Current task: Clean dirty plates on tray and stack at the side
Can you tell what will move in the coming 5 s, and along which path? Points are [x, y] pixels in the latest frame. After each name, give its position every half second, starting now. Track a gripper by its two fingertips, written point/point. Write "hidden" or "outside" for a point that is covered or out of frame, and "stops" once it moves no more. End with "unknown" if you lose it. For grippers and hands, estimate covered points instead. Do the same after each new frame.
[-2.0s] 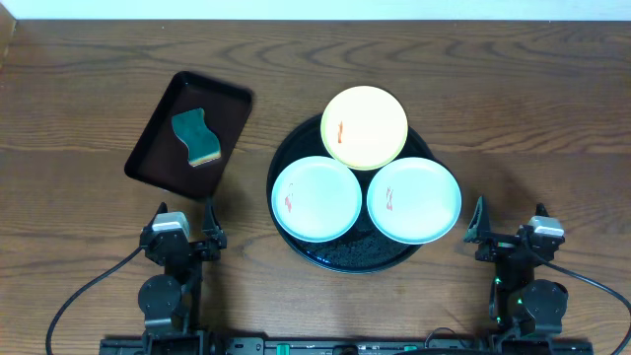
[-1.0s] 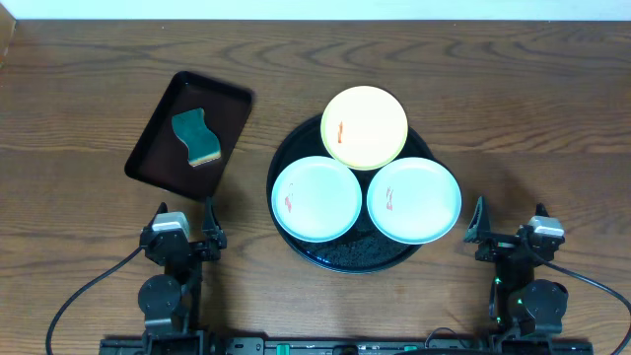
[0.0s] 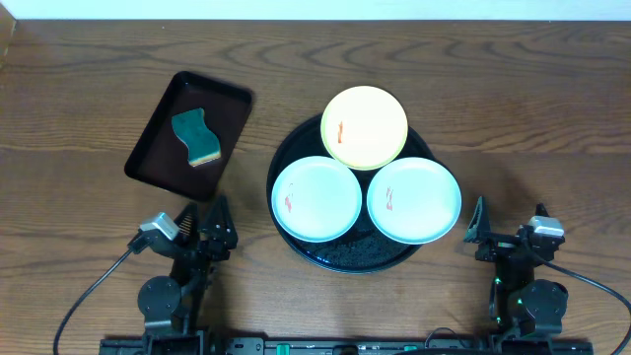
green and yellow sponge: [196, 137] hidden hidden hidden hidden [196, 137] [196, 137] [196, 137] [197, 138] [196, 136] [190, 123]
robot's left gripper: [194, 203]/[222, 197] [200, 197]/[224, 192] [172, 163]/[209, 146] [196, 173]/[230, 156] [204, 173]/[236, 153] [158, 125]/[194, 104] [140, 105]/[175, 84] [159, 124]/[192, 107] [177, 134]/[208, 120] [179, 139]/[209, 126] [183, 143]/[207, 132]

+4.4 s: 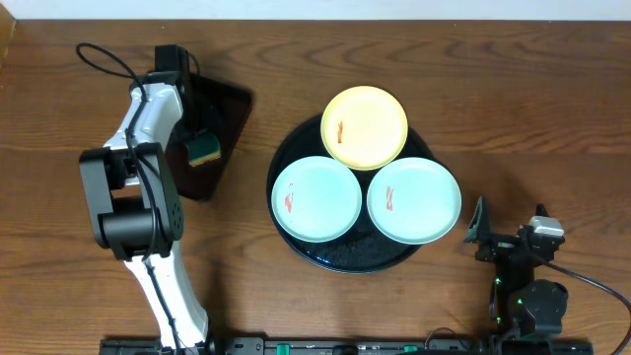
green and yellow sponge: [197, 138] [191, 126] [185, 113] [179, 101] [191, 117] [178, 79] [189, 102] [201, 113] [217, 106] [287, 166] [314, 198]
robot's left gripper: [180, 138]/[210, 125] [182, 142]/[207, 131] [192, 138]/[195, 136] [169, 91]/[173, 90] [183, 112]/[186, 111] [166, 69]/[170, 67] [169, 81]/[173, 80] [186, 123]/[190, 122] [219, 107]/[223, 106] [306, 171]/[310, 171] [315, 197]/[318, 196]

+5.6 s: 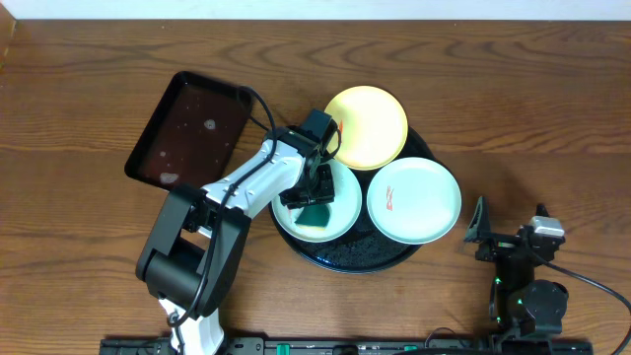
robot's right gripper: [483, 197]/[537, 205] [491, 189]/[548, 196] [482, 163]/[546, 158] [420, 121]/[459, 96] [400, 140]/[442, 136] [364, 154]/[373, 152] [362, 172]/[368, 171] [351, 184]/[358, 183] [355, 181]/[365, 179] [356, 184]/[363, 182] [356, 187]/[356, 187]

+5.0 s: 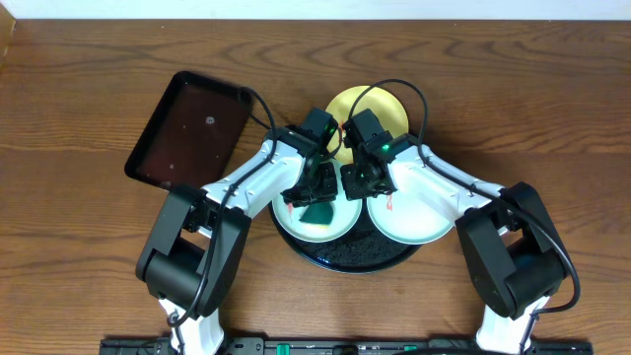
green and yellow sponge: [317, 202] [318, 203] [320, 204] [321, 205] [321, 205] [321, 205] [314, 204] [300, 199] [298, 174] [316, 179] [332, 191]
light blue plate: [414, 200] [414, 200] [414, 200] [414, 200] [414, 200] [413, 201] [412, 206] [408, 214] [409, 212] stops
robot's left gripper: [311, 200]/[328, 198] [311, 201]/[332, 198] [313, 202]/[329, 200] [308, 204]/[336, 199] [309, 201]/[335, 197] [310, 201]/[334, 197] [318, 201]/[322, 200] [291, 194]/[295, 194] [270, 171]/[273, 171] [315, 171]/[319, 170] [330, 185]/[334, 184]

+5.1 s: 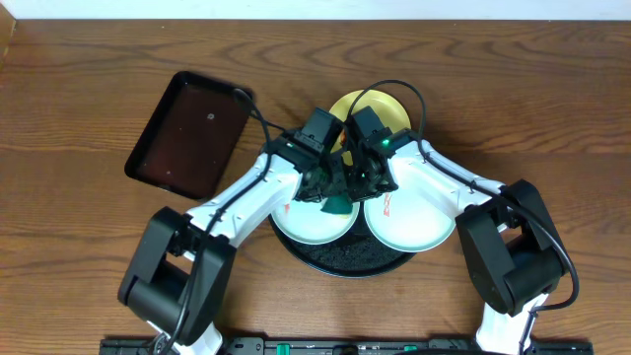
green and yellow sponge: [335, 193] [324, 199] [315, 200] [291, 196] [279, 180] [303, 187] [309, 194] [310, 199] [309, 202] [295, 201] hidden
light blue plate: [410, 208] [410, 208] [408, 210] [405, 216] [403, 218] [403, 218] [403, 218] [404, 217] [404, 216] [403, 218] [400, 223]
robot's left gripper: [333, 187]/[336, 186] [319, 193]/[323, 192] [301, 196]/[305, 195] [274, 192]/[278, 191] [247, 172]/[251, 171] [291, 176]/[295, 175] [299, 196]/[303, 195] [307, 192]/[310, 191] [300, 200]/[303, 199] [280, 198]/[284, 197] [269, 161]/[273, 161]

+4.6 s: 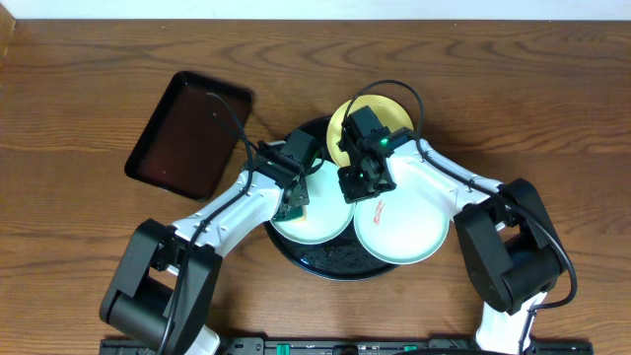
green and yellow sponge: [291, 200] hidden hidden hidden [319, 178] [319, 181] [313, 188] [303, 188] [293, 180] [282, 166] [268, 148]
light blue plate: [401, 220] [399, 224] [399, 225] [400, 224] [402, 222] [402, 222] [402, 222] [399, 225] [395, 229] stops
robot's left gripper: [275, 196]/[278, 195] [269, 154]/[272, 153] [275, 146]/[279, 144] [304, 176]/[308, 176] [309, 175]/[312, 175] [315, 178]/[318, 177] [303, 191]/[307, 190] [291, 184]/[295, 183] [278, 177]/[282, 177] [269, 163]/[273, 162] [249, 136]/[253, 135]

